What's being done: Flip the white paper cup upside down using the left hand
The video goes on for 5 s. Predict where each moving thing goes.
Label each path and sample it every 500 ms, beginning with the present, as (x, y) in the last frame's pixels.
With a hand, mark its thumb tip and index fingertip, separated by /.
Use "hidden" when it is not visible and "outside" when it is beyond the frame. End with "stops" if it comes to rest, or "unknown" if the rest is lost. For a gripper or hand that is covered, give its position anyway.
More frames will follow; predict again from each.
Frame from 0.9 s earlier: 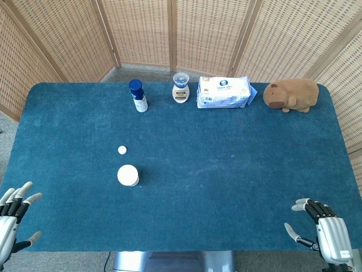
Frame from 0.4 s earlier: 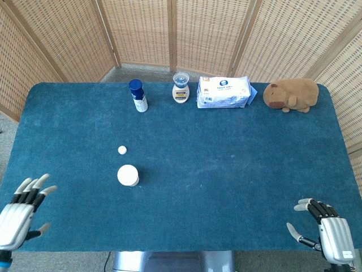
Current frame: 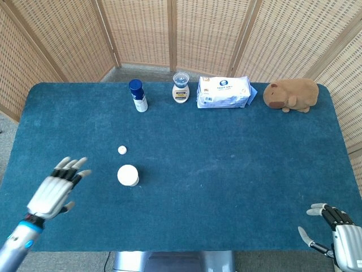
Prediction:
white paper cup: (128, 176) (128, 176) (128, 176) (128, 176) (133, 175) (138, 175) (131, 168) stops
left robot hand: (74, 203)/(90, 172) (107, 193)/(128, 165) (121, 187)/(140, 163) (127, 184)/(141, 169) (130, 184)/(140, 166) (135, 182)/(140, 167) (130, 184)/(136, 152) (122, 181)/(136, 151) (128, 181)/(144, 156) (130, 180)/(146, 159) (132, 178)/(145, 159)
right robot hand: (299, 227)/(307, 212) (307, 228)/(315, 214) (314, 229)/(324, 215) (317, 230)/(328, 216) (318, 229)/(328, 215) (313, 226)/(322, 212) (314, 226)/(323, 212) (313, 226)/(322, 212) (318, 227)/(328, 214) (323, 228)/(332, 216) (325, 230)/(335, 217)

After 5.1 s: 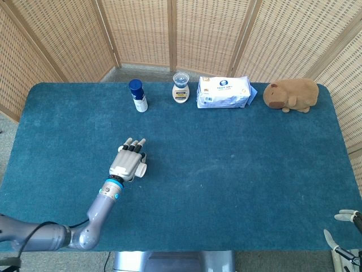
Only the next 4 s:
white paper cup: (133, 167) (128, 155) (114, 147) (123, 145) (127, 147) (120, 149) stops
left robot hand: (132, 178)/(145, 159) (129, 163)/(135, 145) (117, 154)/(119, 137) (126, 150)/(126, 133) (130, 153)/(131, 135) (123, 156)/(123, 127) (113, 157)/(112, 122) (91, 180)/(92, 141) (72, 219)/(76, 177)
right robot hand: (325, 230)/(335, 217) (318, 228)/(328, 214) (313, 226)/(323, 212) (316, 227)/(326, 214) (315, 227)/(325, 214) (317, 228)/(326, 215) (314, 227)/(324, 213) (304, 223)/(312, 209) (291, 223)/(298, 209)

